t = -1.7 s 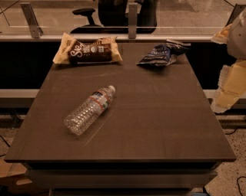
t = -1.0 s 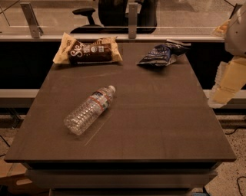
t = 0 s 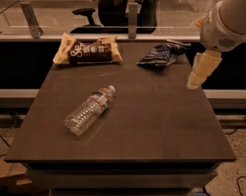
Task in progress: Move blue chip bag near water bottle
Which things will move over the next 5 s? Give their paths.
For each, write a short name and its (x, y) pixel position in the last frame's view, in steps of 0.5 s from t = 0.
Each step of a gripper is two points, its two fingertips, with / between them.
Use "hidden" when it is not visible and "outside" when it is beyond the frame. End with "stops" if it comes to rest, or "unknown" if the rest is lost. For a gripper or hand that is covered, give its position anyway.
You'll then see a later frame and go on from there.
blue chip bag: (165, 54) (165, 54) (165, 54) (165, 54) (165, 54) (163, 53) (161, 51) (161, 51) (162, 54) (169, 55) (184, 49)
robot gripper with yellow fingers: (192, 87)/(192, 24) (183, 81)/(184, 22) (174, 75)/(177, 20) (166, 74)/(170, 24) (158, 73)/(162, 28) (157, 73)/(161, 34) (156, 69)/(159, 41) (156, 64)/(158, 44) (158, 61)/(159, 46) (163, 59)/(164, 45) (178, 51)/(177, 38)

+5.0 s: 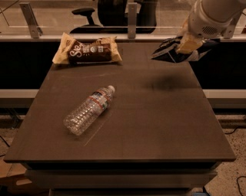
blue chip bag: (184, 49) (191, 46) (186, 51) (175, 60) (163, 68) (152, 77) (147, 83) (145, 88) (143, 93) (140, 100) (136, 107)
robot gripper with yellow fingers: (178, 51)/(177, 38) (185, 48)/(182, 32) (184, 54)/(180, 35) (177, 63)/(172, 43) (168, 72)/(161, 53) (158, 81)/(151, 63) (153, 89)/(146, 71) (149, 96)/(144, 78) (146, 101)/(141, 83) (143, 109)/(139, 91) (141, 116)/(136, 98)

